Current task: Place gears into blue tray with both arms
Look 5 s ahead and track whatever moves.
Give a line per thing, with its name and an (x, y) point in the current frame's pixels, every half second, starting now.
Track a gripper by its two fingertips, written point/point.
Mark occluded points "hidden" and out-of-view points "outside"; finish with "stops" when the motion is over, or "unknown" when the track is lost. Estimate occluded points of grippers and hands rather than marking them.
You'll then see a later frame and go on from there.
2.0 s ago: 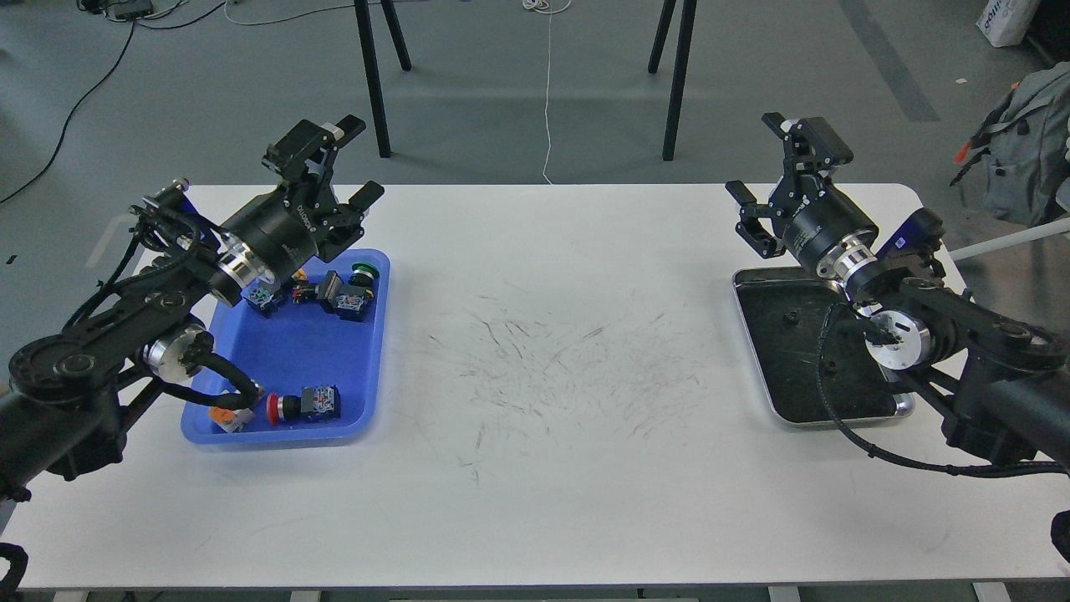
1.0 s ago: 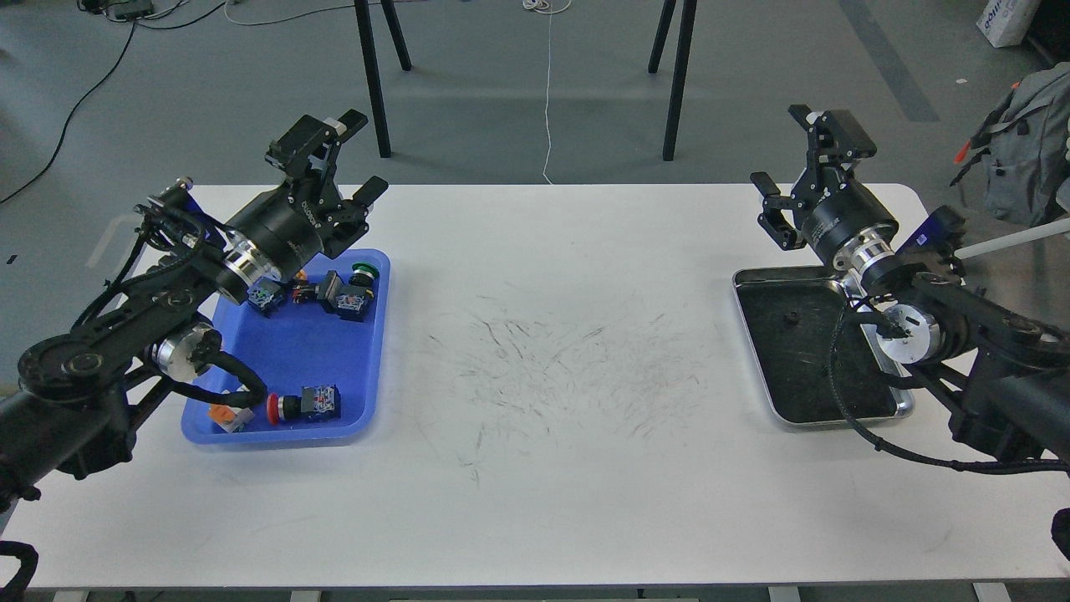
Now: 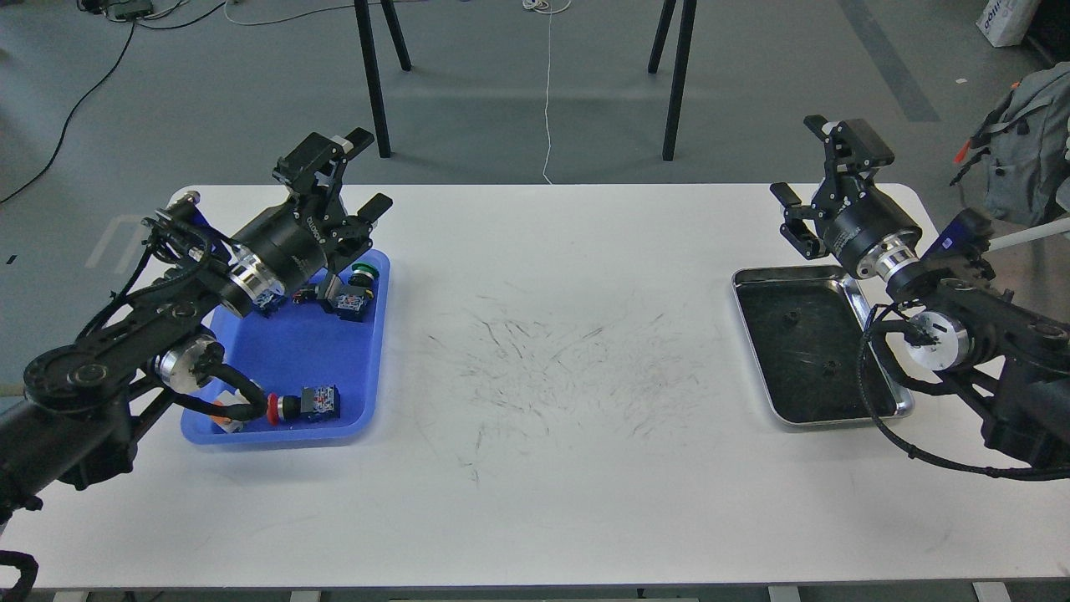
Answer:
robot's right gripper: (807, 121)/(774, 182) (809, 126)/(777, 188) (824, 122)/(790, 185) (834, 141)/(819, 202) (850, 179)/(855, 233) (832, 221)/(855, 262) (840, 215)/(866, 255) (850, 261)/(890, 292) (818, 302)/(871, 303) (792, 326)/(845, 310) (793, 320)/(844, 298)

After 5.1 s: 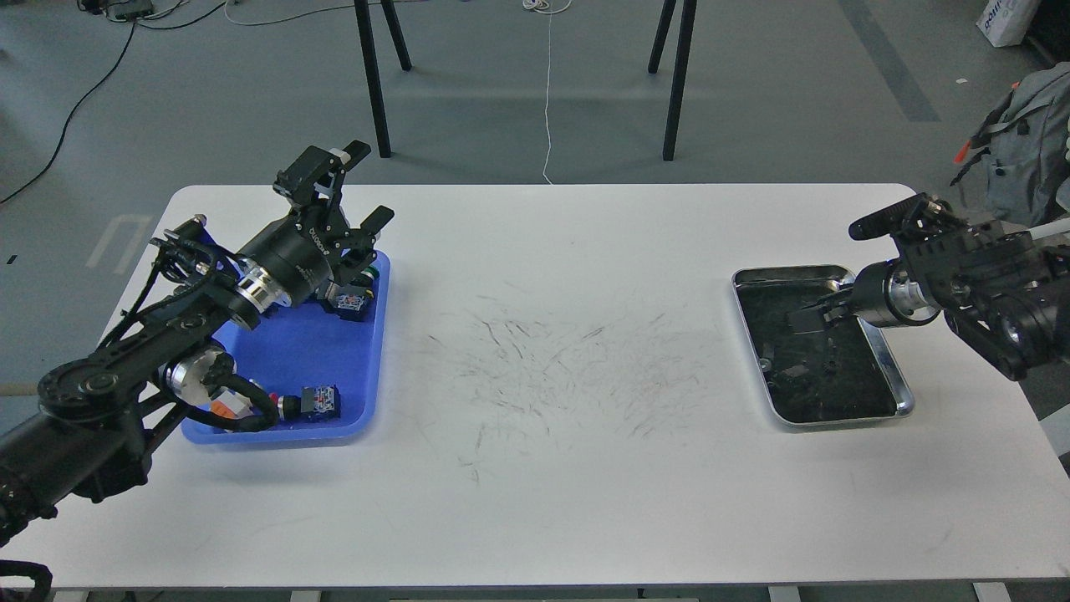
small black gear: (792, 316) (792, 316) (792, 316) (792, 316) (792, 316) (792, 315) (788, 303) (760, 254) (667, 265) (555, 294) (522, 292)
robot's right gripper: (787, 318)/(836, 296) (788, 314)/(825, 298) (782, 320)/(811, 307) (779, 323)/(807, 310) (782, 316)/(799, 309) (784, 324)/(800, 316) (784, 303)/(793, 299) (765, 258)/(774, 256) (674, 266)/(682, 267) (559, 298)/(567, 297) (525, 291)/(533, 290)

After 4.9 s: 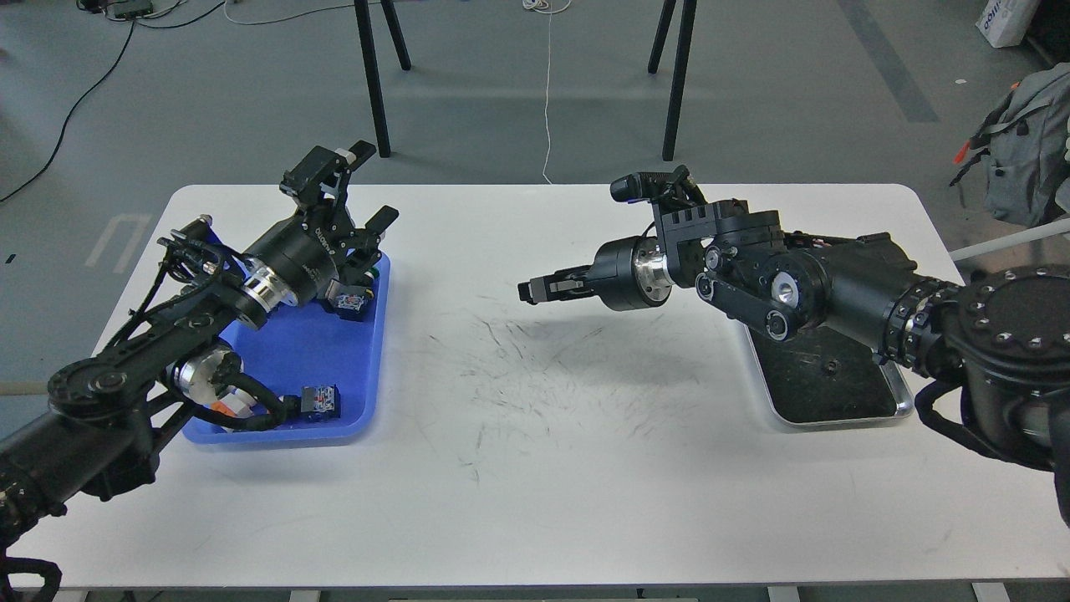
small black gear: (523, 291) (514, 297) (436, 371) (415, 420) (449, 417) (487, 400) (502, 406) (509, 403) stops
robot's right gripper: (525, 295)/(533, 294) (519, 299)/(527, 296) (428, 371)/(436, 367) (420, 427)/(427, 420) (451, 420)/(457, 412) (485, 403)/(490, 394) (505, 409)/(510, 399) (507, 413)/(520, 391) (502, 418)/(526, 377) (472, 291)/(518, 273) (524, 127)/(561, 159)

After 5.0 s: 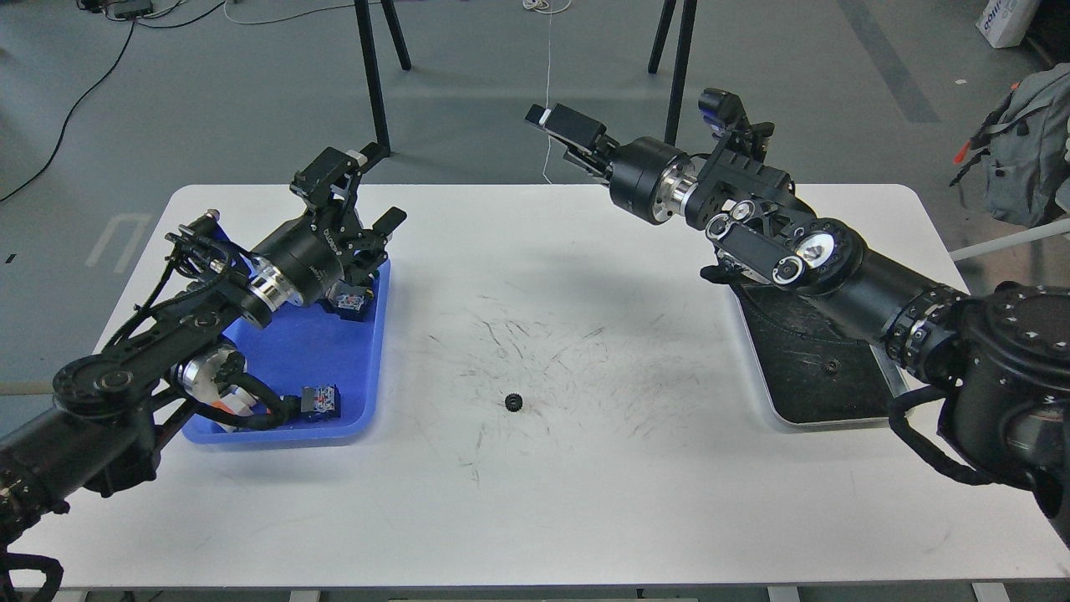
small black gear: (513, 401) (513, 401) (513, 401) (513, 401) (513, 401) (513, 401) (513, 401) (513, 401) (508, 398) (508, 376) (517, 307)
robot's left gripper: (378, 151)/(396, 208) (382, 157)/(397, 214) (415, 172)/(422, 225) (487, 241)/(462, 269) (538, 348)/(498, 323) (557, 401)/(525, 353) (537, 427)/(519, 383) (518, 424)/(509, 396) (508, 415)/(503, 398) (509, 386)/(505, 374) (530, 304)/(524, 293)
robot's right gripper: (527, 123)/(562, 157) (638, 29)/(630, 96) outside/(736, 69) outside/(810, 55) outside/(822, 47) outside/(840, 39) outside/(843, 38) outside/(838, 42) outside/(832, 41) outside/(833, 46) outside/(831, 54)

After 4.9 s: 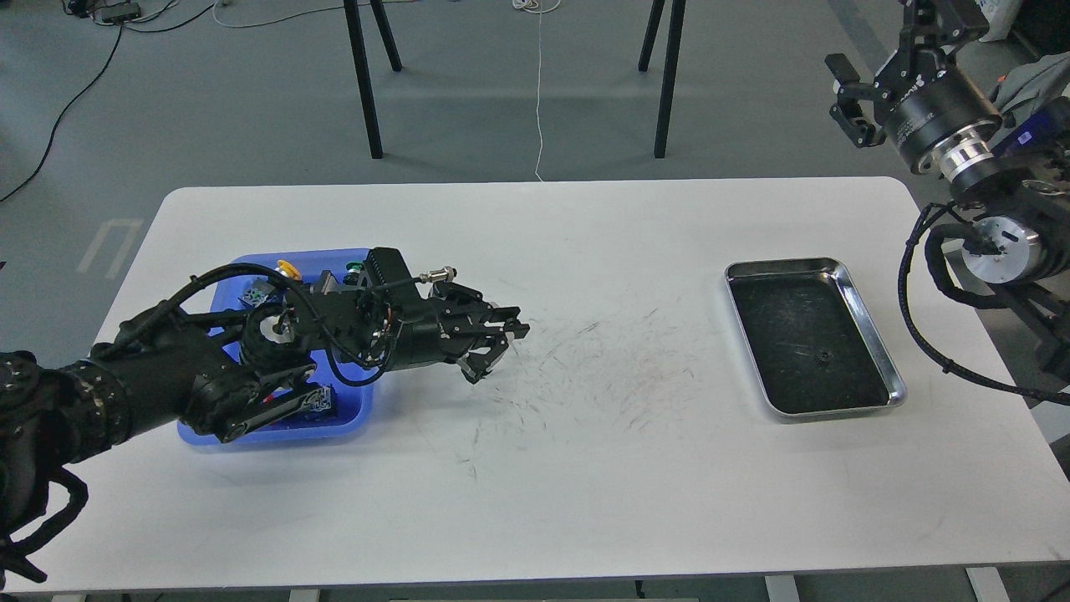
small black gear: (517, 323) (522, 229) (479, 201) (425, 214) (381, 250) (347, 293) (303, 318) (285, 335) (276, 334) (273, 329) (260, 339)
robot's left gripper: (525, 325)/(520, 315) (535, 222)/(526, 216) (484, 195)/(474, 192) (428, 218)/(418, 214) (384, 255)/(374, 249) (350, 297)/(340, 289) (305, 325)/(297, 315) (288, 343)/(281, 332) (274, 337)/(266, 325) (276, 334)/(267, 320) (270, 347)/(259, 330)
robot's right gripper: outside/(832, 54) (886, 1)/(835, 75) (862, 45)/(814, 114) (841, 83)/(797, 149) (838, 85)/(794, 150) (841, 80)/(796, 146) (850, 69)/(803, 135) (849, 65)/(801, 132) (850, 61)/(802, 128) (851, 55)/(803, 122) (853, 51)/(804, 119)

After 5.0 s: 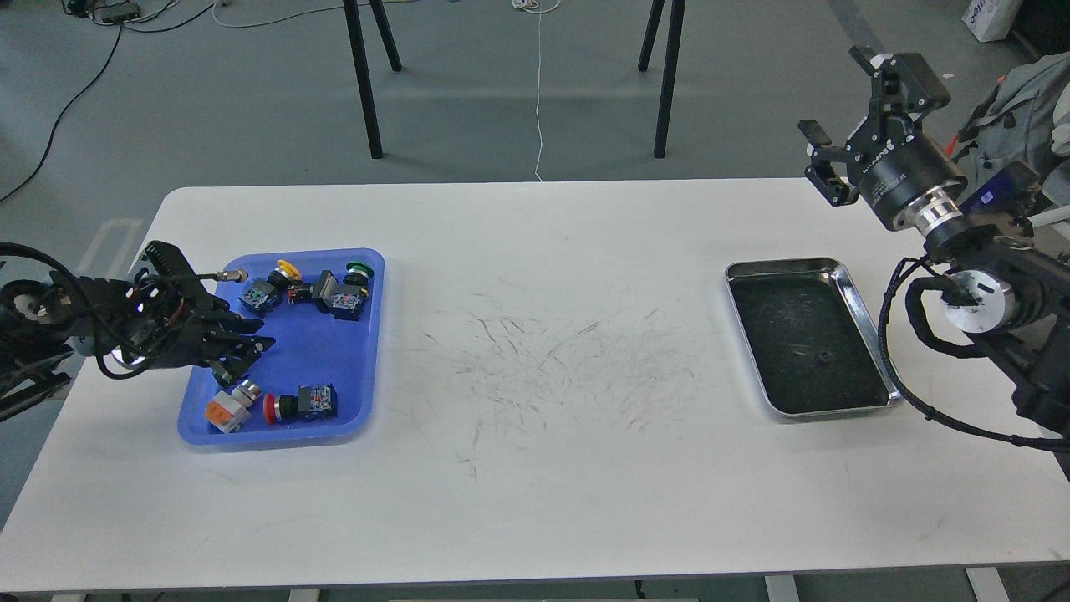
robot's left gripper: (270, 347)/(259, 330) (272, 334)/(259, 313) (298, 267)/(271, 248) (368, 160)/(328, 167) (364, 80)/(348, 131) (368, 56)/(386, 122) (385, 71)/(407, 136) (386, 84)/(407, 148) (376, 109)/(395, 171) (371, 113)/(389, 174) (368, 127)/(386, 187)
robot's right gripper: (853, 51)/(804, 119) (853, 50)/(804, 118) (854, 53)/(805, 121) (849, 69)/(803, 135) (847, 83)/(801, 148) (833, 103)/(792, 167) (764, 157)/(757, 214) (732, 228)/(763, 257) (740, 284)/(786, 279) (783, 326)/(829, 297) (809, 325)/(855, 288)

